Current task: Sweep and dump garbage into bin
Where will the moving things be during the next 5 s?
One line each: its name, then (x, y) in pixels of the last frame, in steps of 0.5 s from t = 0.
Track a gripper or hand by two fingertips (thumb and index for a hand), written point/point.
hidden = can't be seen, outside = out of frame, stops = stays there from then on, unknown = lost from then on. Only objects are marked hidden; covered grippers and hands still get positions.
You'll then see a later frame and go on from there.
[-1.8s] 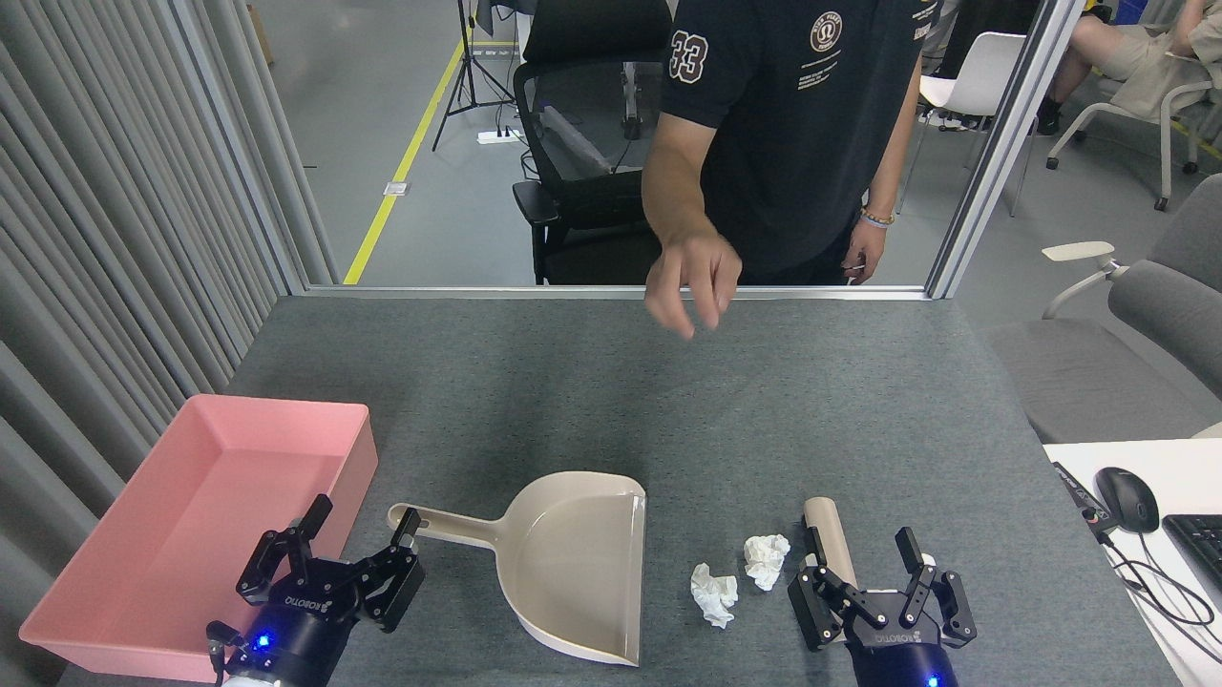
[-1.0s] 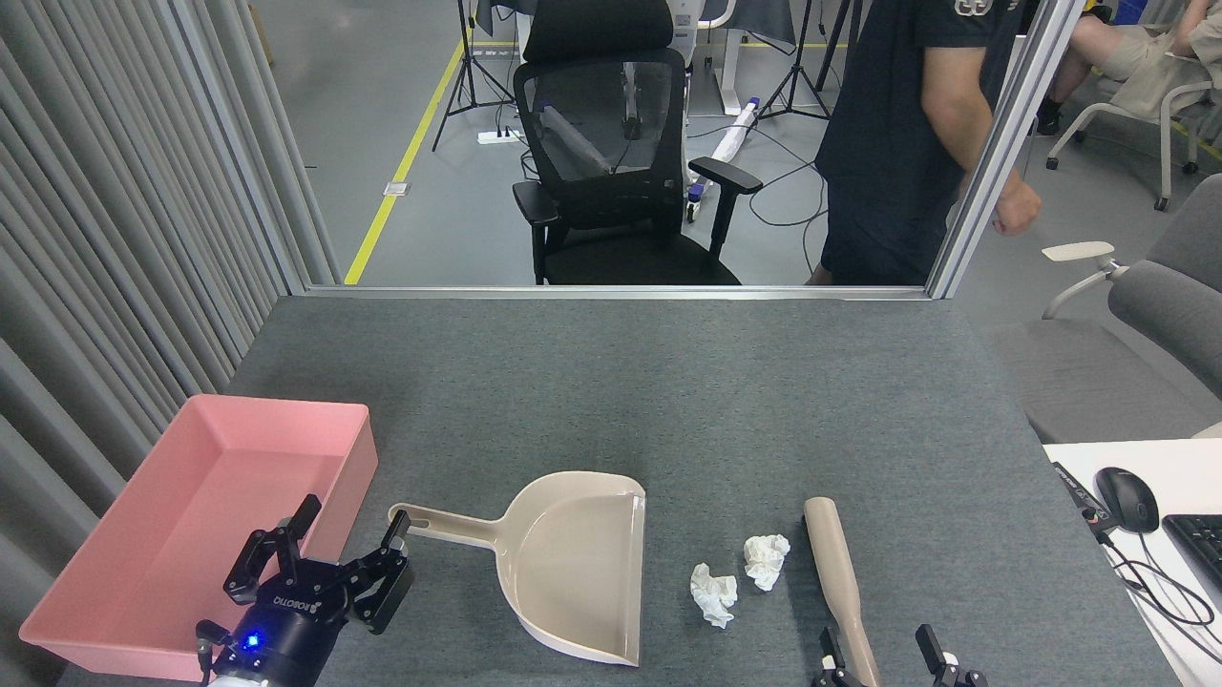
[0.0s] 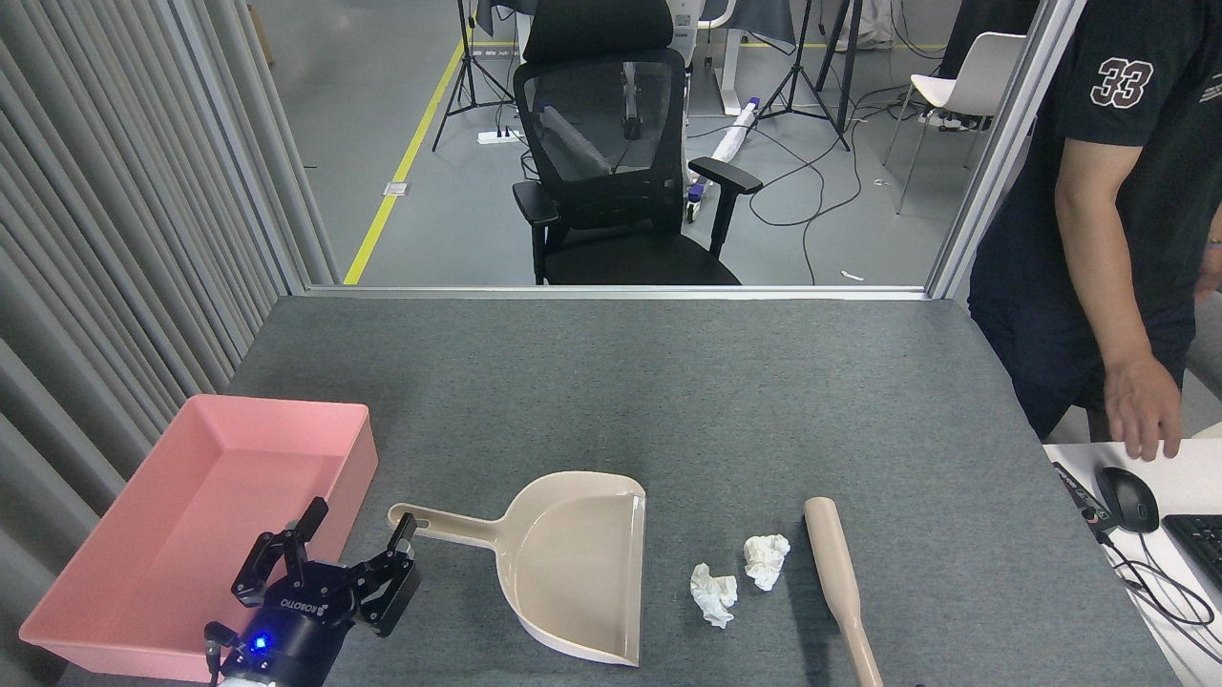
hand on the left: (1174, 420)/(1170, 456) (1163, 469)/(1193, 488) (1161, 486)/(1163, 524) (1156, 487)/(1151, 525) (1157, 487)/(1153, 525) (1161, 491)/(1162, 530) (1159, 496)/(1159, 538) (1159, 496)/(1159, 534) (1159, 496)/(1159, 534) (1159, 485)/(1161, 517) (1157, 488)/(1158, 523)
robot's right gripper: (917, 684)/outside outside (914, 682)/(828, 685) (911, 672)/(827, 678) (903, 674)/(828, 679) (896, 666)/(827, 672) (890, 663)/(827, 669) (889, 664)/(828, 670) (891, 664)/(834, 670) (887, 663)/(836, 669) (865, 665)/(847, 668)

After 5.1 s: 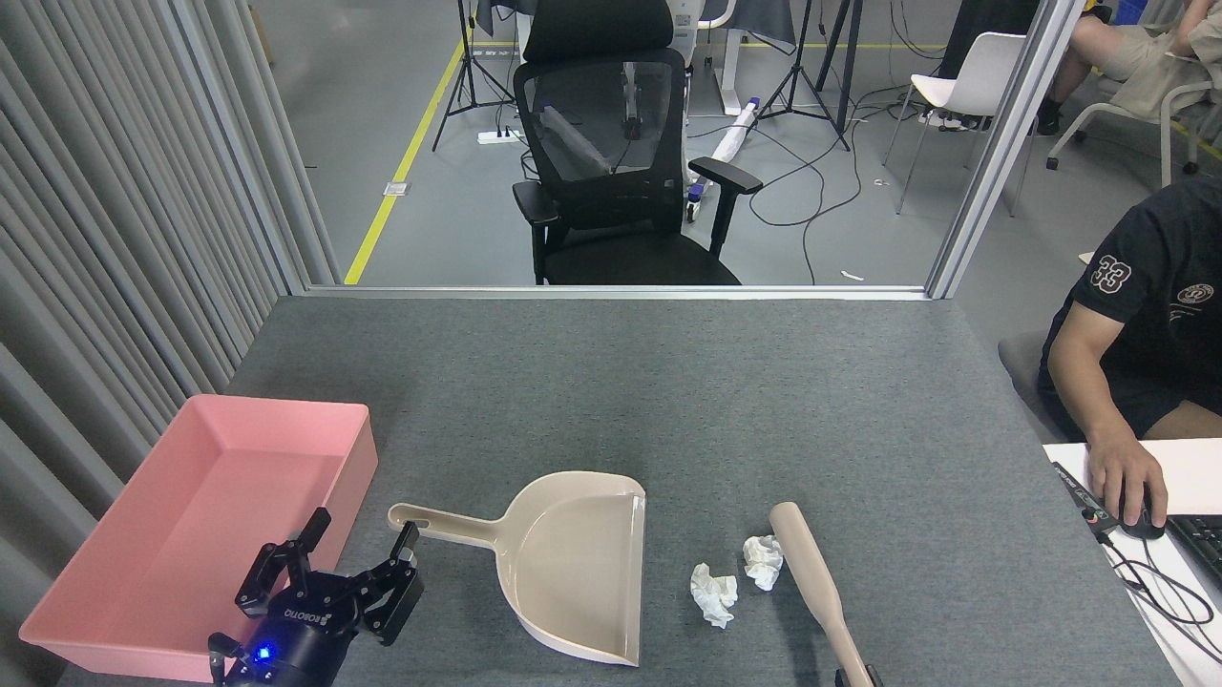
beige hand brush: (823, 601) (820, 598) (802, 610) (771, 604) (771, 600) (788, 602) (803, 606) (811, 605) (813, 606) stops
crumpled white paper ball: (764, 559) (761, 560) (751, 564) (719, 561) stops
robot's left gripper: (327, 509)/(407, 521) (326, 508)/(406, 519) (326, 509)/(406, 521) (326, 514)/(406, 526) (382, 566)/(428, 551) (438, 569)/(471, 542) (436, 544)/(466, 512) (413, 540)/(441, 504) (426, 527)/(441, 504) (441, 522)/(450, 507) (441, 492)/(448, 484)
robot's right gripper: (864, 666)/(849, 668) (854, 668)/(854, 668) outside (800, 684)/(800, 684) (802, 679)/(802, 679) (817, 682)/(817, 682) (835, 685)/(835, 685) (842, 685)/(842, 685) (845, 685)/(845, 685) outside outside

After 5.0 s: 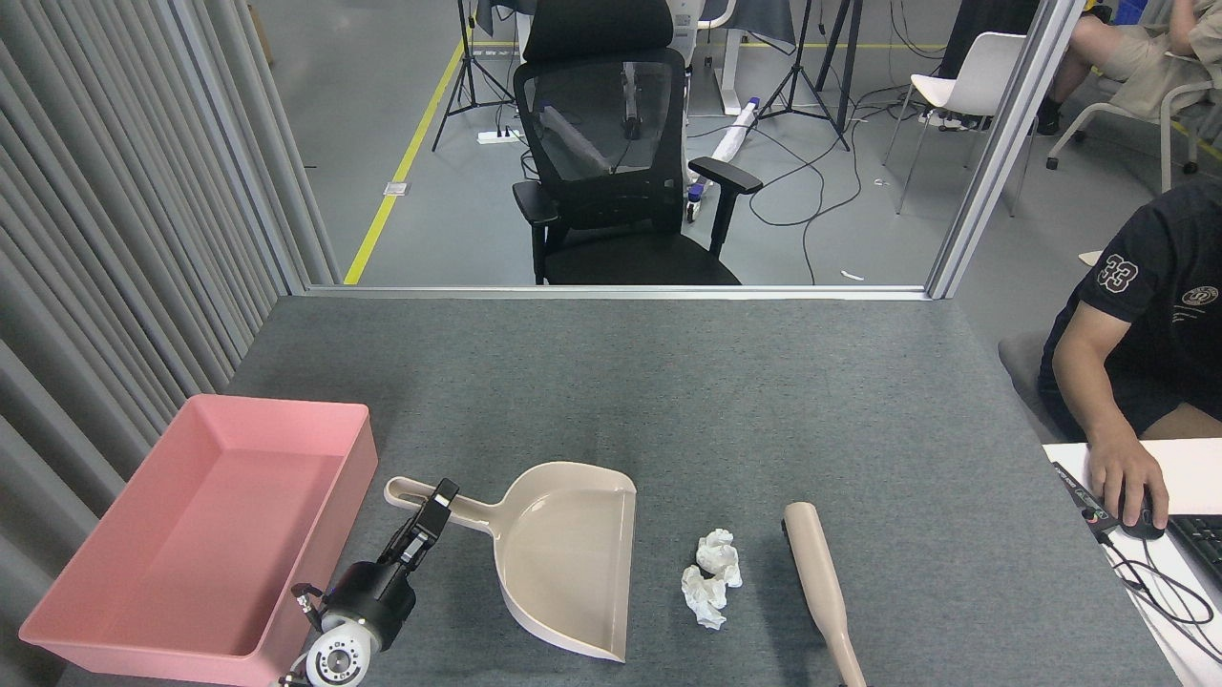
beige hand brush: (823, 603) (800, 618) (719, 594) (637, 560) (679, 554) (663, 589) (598, 588) (581, 551) (730, 568) (765, 587) (813, 600)
crumpled white paper ball: (718, 557) (718, 557) (671, 550) (593, 535) (596, 529) (596, 530) (544, 547) (531, 546) (533, 540) (524, 531) (517, 519)
crumpled white paper ball: (705, 597) (705, 597) (678, 601) (595, 565) (622, 589) (617, 586) (565, 590) (545, 593) (546, 588) (535, 579) (526, 567)
robot's left gripper: (441, 492)/(448, 485) (443, 499)/(450, 492) (437, 504)/(444, 497) (429, 504)/(437, 497) (429, 507)/(437, 501) (432, 519)/(441, 512) (437, 526)/(445, 518) (445, 537)/(453, 530) (444, 530)/(450, 521) (434, 510)/(438, 501) (426, 500)/(428, 492)
robot's right gripper: (854, 685)/(854, 685) outside (743, 674)/(743, 674) (653, 627)/(653, 627) (698, 621)/(698, 621) (687, 664)/(687, 664) (615, 656)/(615, 656) (598, 622)/(598, 622) (758, 639)/(756, 639) (799, 674)/(796, 673) outside/(800, 681)

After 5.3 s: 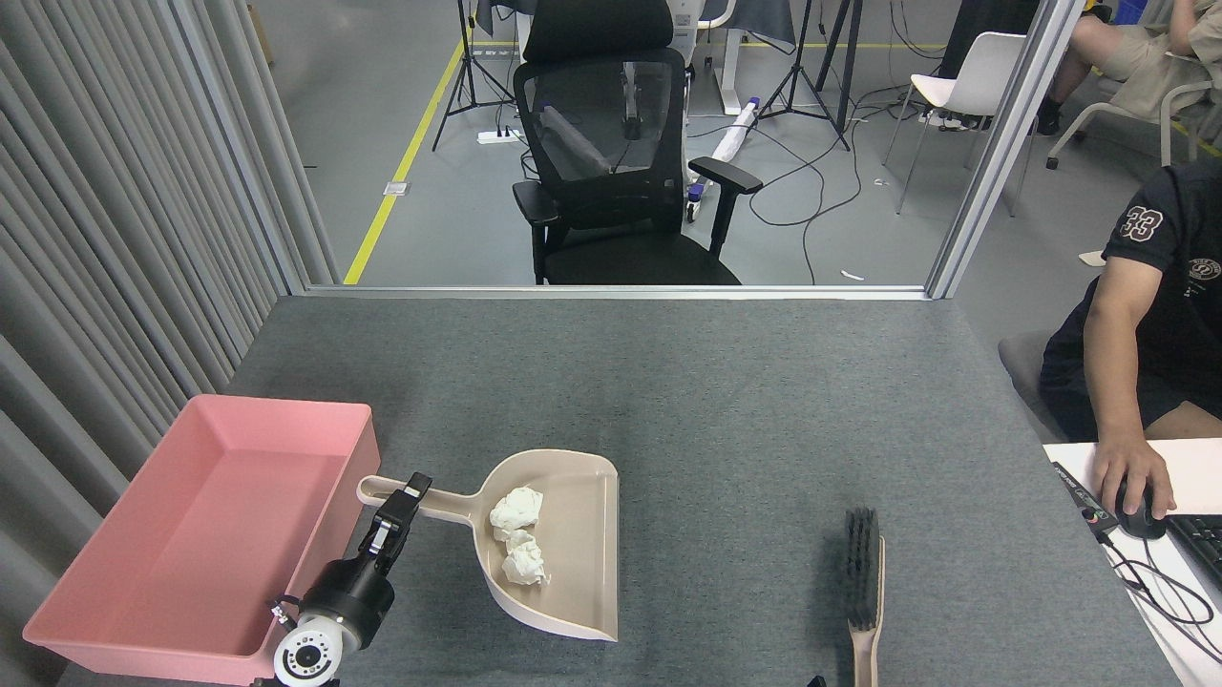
beige dustpan: (529, 536) (506, 510) (455, 480) (368, 468) (227, 466) (131, 483) (114, 483) (104, 452) (160, 379) (429, 460) (560, 529)
crumpled white paper ball: (516, 510) (492, 485) (440, 455) (354, 447) (213, 449) (126, 466) (166, 473) (279, 523) (298, 523) stops
crumpled white paper ball: (523, 557) (500, 533) (451, 504) (371, 495) (237, 495) (153, 511) (172, 526) (223, 571) (191, 599) stops
robot's left gripper: (424, 489)/(426, 481) (404, 464)/(406, 456) (339, 440)/(340, 432) (240, 435)/(240, 425) (73, 442)/(72, 431) outside outside outside outside (316, 415)/(316, 406) (444, 482)/(445, 473)
robot's right gripper: outside/(821, 677) (904, 682)/(833, 666) (911, 649)/(839, 634) (945, 628)/(859, 618) (949, 604)/(861, 593) (940, 603)/(853, 591) (933, 604)/(847, 591) (932, 608)/(846, 594) (939, 609)/(852, 595) (983, 634)/(893, 616) (985, 637)/(895, 620)

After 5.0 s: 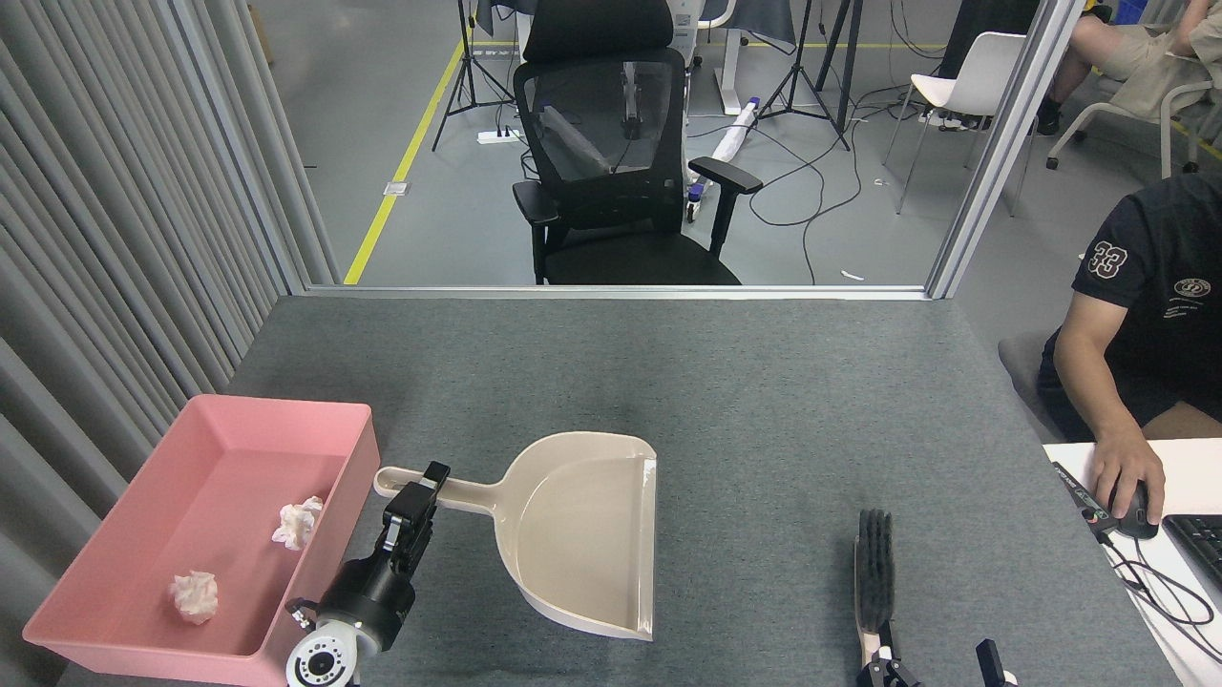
beige dustpan: (559, 527) (567, 546) (571, 548) (571, 563) stops
robot's left gripper: (442, 479)/(443, 470) (451, 510)/(452, 499) (456, 516)/(456, 501) (446, 547)/(448, 505) (422, 566)/(433, 524) (389, 598)/(405, 557) (412, 581)/(453, 556) (328, 551)/(402, 544) (267, 564)/(336, 559) (269, 560)/(353, 564) (265, 539)/(351, 537)
robot's right gripper: (985, 637)/(895, 620) (984, 641)/(894, 623) (981, 644)/(890, 629) (981, 642)/(890, 628) (980, 642)/(890, 628) (979, 639)/(889, 625) (962, 582)/(874, 570) (919, 516)/(832, 514) (898, 496)/(812, 496) (866, 481)/(783, 483) (855, 485)/(772, 488)

